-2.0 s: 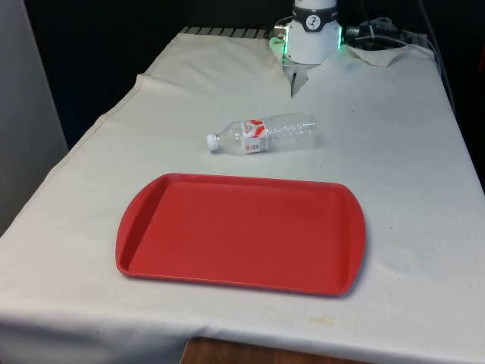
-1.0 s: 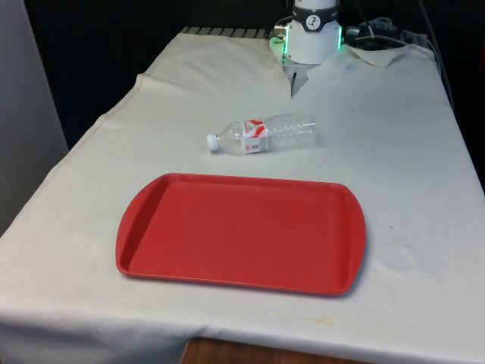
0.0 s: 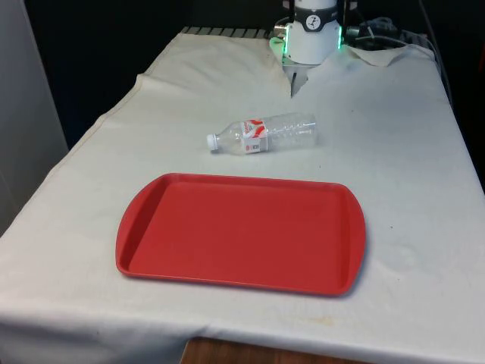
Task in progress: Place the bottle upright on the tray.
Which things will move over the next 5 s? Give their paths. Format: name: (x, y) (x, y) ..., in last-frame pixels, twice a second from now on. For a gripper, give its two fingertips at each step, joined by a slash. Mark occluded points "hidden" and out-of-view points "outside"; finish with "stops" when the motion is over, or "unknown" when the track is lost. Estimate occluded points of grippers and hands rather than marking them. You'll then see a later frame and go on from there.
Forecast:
black robot gripper: (292, 20)/(346, 23) (294, 29)/(348, 34) (295, 38)/(348, 44) (295, 44)/(346, 50) (294, 46)/(344, 55) (292, 49)/(340, 60) (290, 52)/(336, 64) (288, 54)/(331, 69) (287, 56)/(328, 72) (286, 62)/(326, 78) (287, 68)/(324, 85)

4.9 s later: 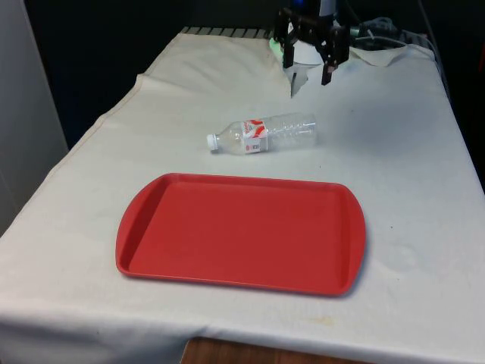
black robot gripper: (286, 67)/(325, 84) (287, 71)/(322, 90) (289, 74)/(320, 94) (291, 75)/(318, 97) (282, 79)/(305, 102) (274, 83)/(292, 106) (266, 85)/(283, 107) (259, 86)/(274, 108) (253, 88)/(267, 109) (252, 90)/(266, 111) (251, 92)/(265, 112)

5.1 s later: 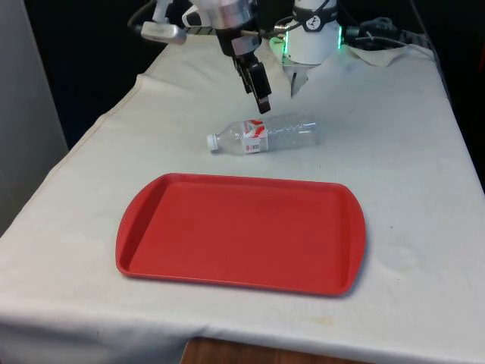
black robot gripper: (251, 93)/(265, 112) (249, 98)/(262, 118) (247, 104)/(258, 124) (245, 109)/(254, 129) (245, 111)/(252, 131) (245, 115)/(250, 134) (244, 119)/(249, 139) (243, 122)/(247, 142) (242, 124)/(245, 143) (240, 126)/(242, 145) (240, 128)/(242, 147)

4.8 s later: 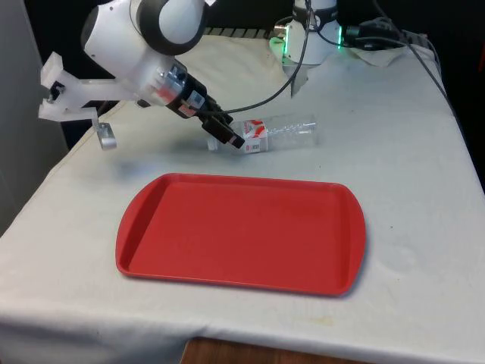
black robot gripper: (239, 127)/(241, 146) (241, 129)/(242, 149) (242, 131)/(244, 152) (243, 132)/(245, 154) (245, 131)/(247, 152) (247, 132)/(249, 152) (247, 133)/(249, 153) (247, 133)/(249, 153) (247, 132)/(250, 153) (248, 131)/(250, 149) (249, 129)/(251, 145)

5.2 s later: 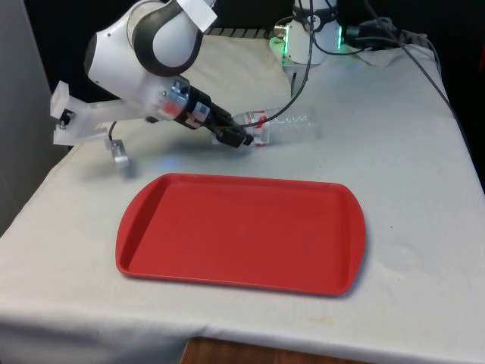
clear plastic bottle: (266, 127) (265, 110) (268, 91) (270, 74) (271, 63) (271, 61) (270, 62) (262, 75) (254, 83) (249, 89) (249, 85)
black robot gripper: (249, 128)/(251, 143) (248, 111)/(250, 126) (250, 93)/(251, 108) (251, 76)/(253, 90) (252, 66)/(254, 79) (252, 63)/(253, 77) (250, 64)/(252, 77) (244, 74)/(244, 88) (237, 82)/(236, 96) (233, 86)/(231, 100) (233, 83)/(231, 96)

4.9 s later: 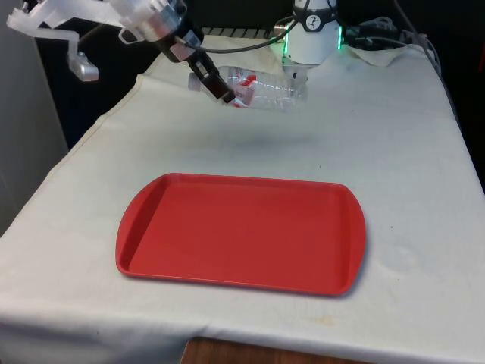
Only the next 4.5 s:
clear plastic bottle: (249, 89) (249, 69) (248, 47) (247, 27) (246, 8) (246, 0) (244, 0) (236, 0) (224, 10) (208, 17)
black robot gripper: (233, 86)/(231, 100) (232, 67)/(231, 80) (231, 47)/(229, 59) (230, 27)/(228, 40) (228, 7)/(227, 18) outside outside (216, 0)/(214, 2) (202, 5)/(201, 17) (189, 11)/(186, 24)

